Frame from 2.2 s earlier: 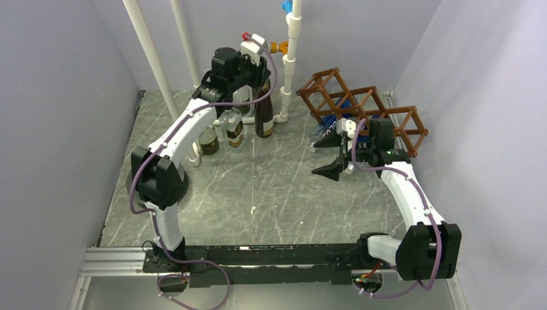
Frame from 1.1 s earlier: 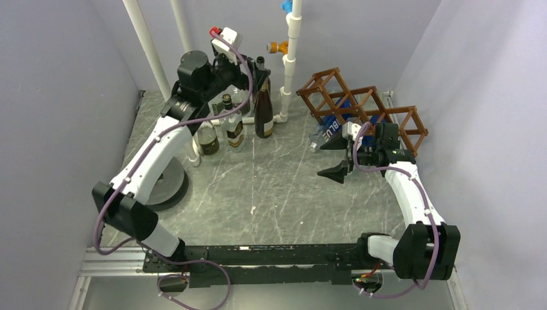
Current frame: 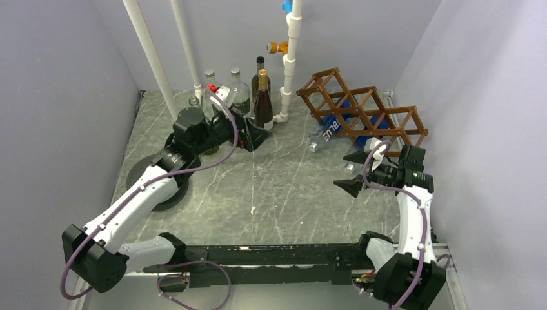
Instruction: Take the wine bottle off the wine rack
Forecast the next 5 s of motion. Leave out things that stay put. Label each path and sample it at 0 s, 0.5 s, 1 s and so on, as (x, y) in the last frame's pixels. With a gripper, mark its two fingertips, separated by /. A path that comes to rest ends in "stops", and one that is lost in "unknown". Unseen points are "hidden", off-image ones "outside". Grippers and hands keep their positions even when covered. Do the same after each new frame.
robot's left gripper: (254, 121)/(271, 132) (268, 142)/(283, 154) (278, 146)/(293, 158) (289, 149)/(303, 158) (299, 145)/(313, 147) (300, 139)/(316, 135) (303, 137)/(318, 132) (305, 138)/(318, 134) (311, 136)/(323, 132) (316, 133)/(327, 130) (319, 137)/(330, 134)

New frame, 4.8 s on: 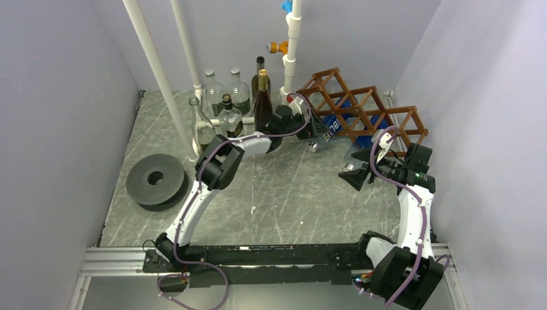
blue bottle with white lettering: (332, 126) (332, 126) (330, 126) (324, 132) (314, 143) (305, 158) (299, 163) (295, 172) (294, 180) (294, 186) (298, 190)
robot's left gripper: (318, 135)/(329, 132) (320, 139)/(331, 137) (321, 137)/(330, 135) (311, 145)/(321, 146) (299, 156)/(309, 156) (288, 171)/(297, 170) (281, 178)/(290, 177) (274, 185)/(283, 184) (272, 192)/(281, 191) (274, 195)/(282, 193) (277, 197)/(285, 194)
robot's right gripper: (339, 173)/(351, 155) (339, 173)/(351, 155) (339, 173)/(351, 155) (339, 173)/(351, 155) (339, 173)/(351, 155) (339, 174)/(351, 155) (339, 174)/(351, 155) (330, 188)/(336, 164) (314, 195)/(309, 168) (303, 200)/(295, 175) (298, 205)/(292, 181)

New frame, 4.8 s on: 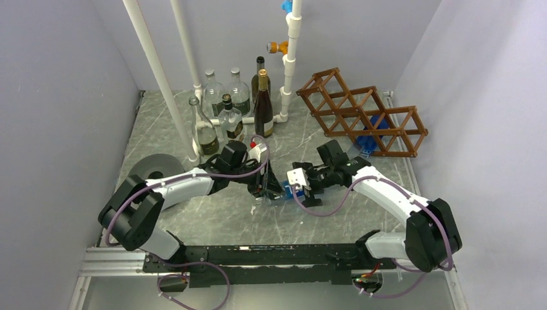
blue bottle with white lettering: (297, 189) (301, 192) (302, 192) (302, 192) (306, 191) (307, 187) (308, 182) stops
robot's left gripper: (276, 196)/(285, 193) (279, 198)/(287, 194) (279, 198)/(287, 194) (278, 192)/(288, 190) (271, 172)/(282, 175) (260, 157)/(273, 161) (261, 160)/(275, 158) (271, 158)/(290, 154) (277, 167)/(298, 161) (280, 168)/(300, 162) (286, 165)/(300, 161)
robot's right gripper: (299, 204)/(292, 179) (296, 200)/(291, 184) (297, 201)/(292, 184) (298, 202)/(294, 185) (302, 203)/(298, 186) (304, 198)/(302, 182) (300, 189)/(302, 173) stops

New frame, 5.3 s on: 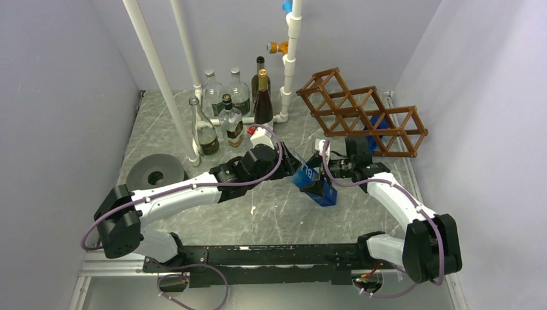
blue bottle with white lettering: (308, 178) (295, 176) (271, 166) (250, 155) (236, 145) (228, 139) (223, 138) stops
robot's left gripper: (285, 165)/(300, 162) (276, 160)/(291, 162) (257, 152)/(272, 160) (238, 134)/(253, 143) (224, 124)/(240, 133) (217, 119)/(233, 126) (214, 115)/(229, 122) (213, 116)/(229, 122) (214, 117)/(229, 123) (213, 117)/(229, 123) (205, 102)/(229, 111)
robot's right gripper: (300, 189)/(302, 167) (308, 187)/(308, 162) (310, 187)/(310, 162) stops

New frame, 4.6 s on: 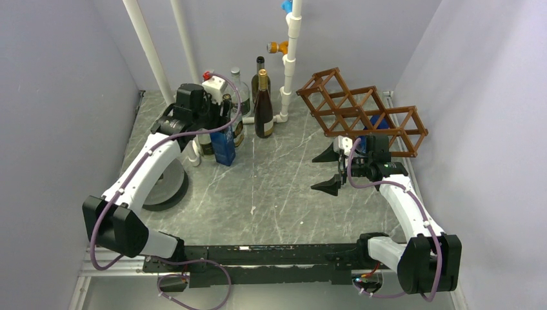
robot's left gripper: (212, 115)/(230, 121) (204, 101)/(229, 110) (202, 104)/(227, 113) (217, 123)/(237, 131) (229, 135)/(244, 143) (255, 153)/(264, 163) (272, 166)/(283, 178) (268, 172)/(279, 185) stops
robot's right gripper: (311, 186)/(312, 161) (312, 186)/(313, 161) (313, 186)/(315, 161) (316, 185)/(318, 160) (319, 183)/(323, 158) (321, 181)/(326, 157) (325, 178)/(333, 156) (344, 181)/(352, 156) (359, 184)/(354, 158) (362, 177)/(356, 153) (363, 171)/(356, 149)

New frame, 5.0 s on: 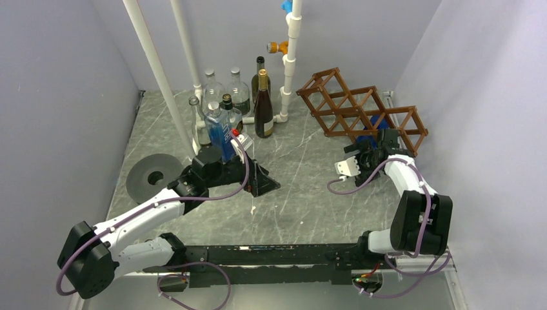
blue glass bottle: (368, 140) (368, 140) (368, 140) (365, 143) (358, 152) (351, 160) (352, 160) (355, 159) (354, 160) (350, 162) (347, 164)
robot's right gripper: (363, 171)/(355, 149) (359, 166)/(353, 146) (358, 165)/(353, 147) (352, 172)/(346, 153) (340, 181)/(333, 164) (336, 198)/(325, 180) (339, 199)/(328, 179) (344, 195)/(334, 175) (336, 199)/(325, 181) (326, 201)/(315, 186) (320, 201)/(310, 187)

